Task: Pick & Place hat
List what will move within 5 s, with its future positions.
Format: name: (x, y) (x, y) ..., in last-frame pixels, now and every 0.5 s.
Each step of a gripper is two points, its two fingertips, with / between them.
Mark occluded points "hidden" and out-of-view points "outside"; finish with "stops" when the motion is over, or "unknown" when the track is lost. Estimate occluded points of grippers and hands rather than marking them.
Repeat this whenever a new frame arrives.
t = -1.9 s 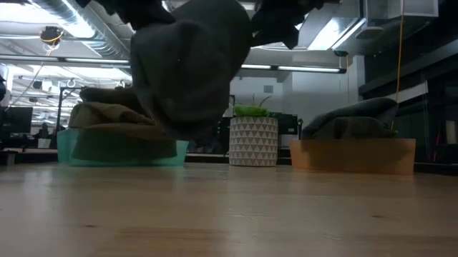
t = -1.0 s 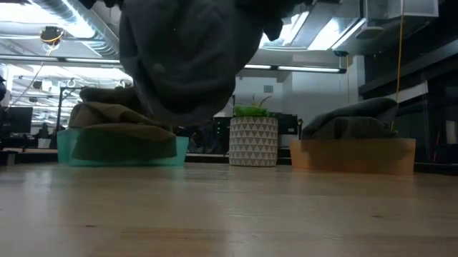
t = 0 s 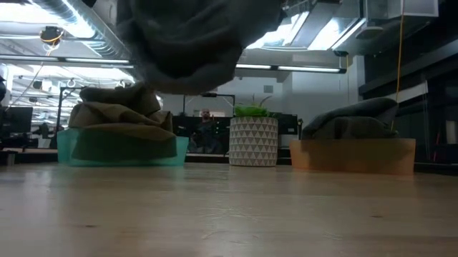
dark gray cap: (197, 26) (219, 9) (222, 17) (216, 8) (215, 5) (213, 3) (211, 2) hidden (208, 2) (178, 30) (209, 33)
robot's left gripper: outside outside (176, 3)/outside (182, 13)/outside (179, 24)/(184, 12) (194, 11)/outside outside outside outside outside outside
robot's right gripper: outside outside outside outside outside outside outside outside outside/(257, 5) outside outside

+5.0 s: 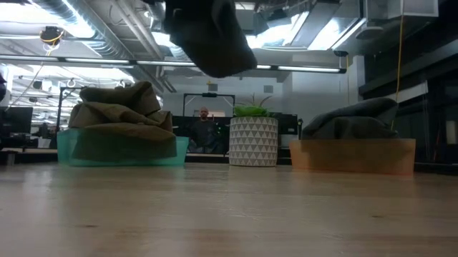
dark gray cap: (209, 33) (214, 43) (215, 41) (216, 40) (217, 34) (218, 28) (221, 25) (246, 21) (312, 41) (346, 73) (350, 93)
robot's left gripper: outside (216, 8)/(216, 7) (218, 3)/(219, 1) (219, 0)/outside outside outside outside outside outside outside outside
robot's right gripper: outside outside (218, 16)/(231, 15) (226, 6)/(226, 6) outside (216, 6)/(233, 6) outside outside (308, 6)/(308, 6) (353, 36)/(353, 36) (369, 59)/(369, 59)

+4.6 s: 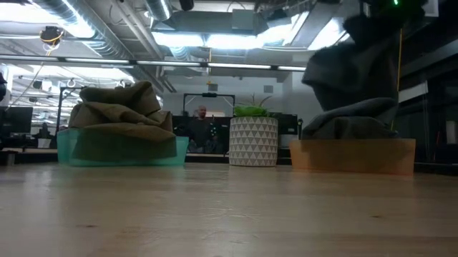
dark gray cap: (351, 80) (349, 97) (348, 114) (347, 118) stops
robot's right gripper: (357, 47)/(357, 47) (367, 65)/(367, 64) (353, 99)/(353, 99) (349, 111)/(354, 111) (362, 90)/(367, 91) (347, 26)/(344, 37) (347, 43)/(347, 54) (354, 36)/(347, 45) (366, 66)/(358, 73) (376, 93)/(367, 97) (376, 93)/(368, 98)

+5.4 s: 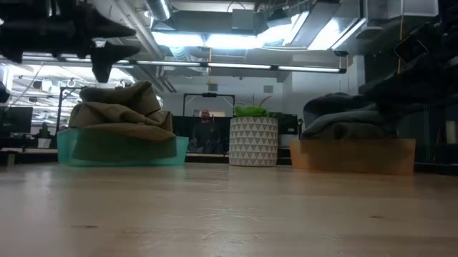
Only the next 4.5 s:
robot's left gripper: (141, 48)/(137, 32) (123, 55)/(115, 39) (123, 77)/(117, 66) stops

